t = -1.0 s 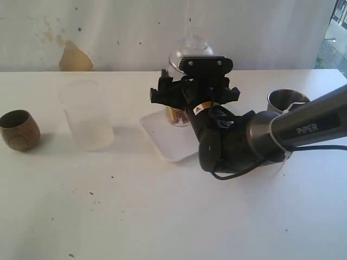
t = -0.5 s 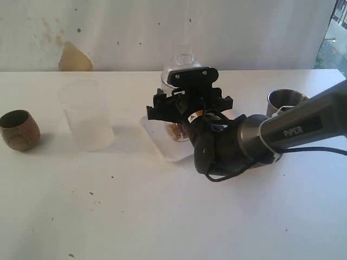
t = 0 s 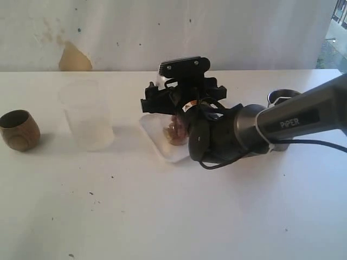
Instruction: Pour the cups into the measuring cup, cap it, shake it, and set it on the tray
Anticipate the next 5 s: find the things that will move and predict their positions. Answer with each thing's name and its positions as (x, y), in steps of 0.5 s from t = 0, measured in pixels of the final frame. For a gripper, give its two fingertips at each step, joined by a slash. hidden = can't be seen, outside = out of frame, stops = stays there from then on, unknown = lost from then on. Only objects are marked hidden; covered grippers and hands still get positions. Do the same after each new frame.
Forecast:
robot's right gripper: (152, 86)/(192, 79) (155, 70)/(197, 65) outside outside outside outside outside outside outside outside outside

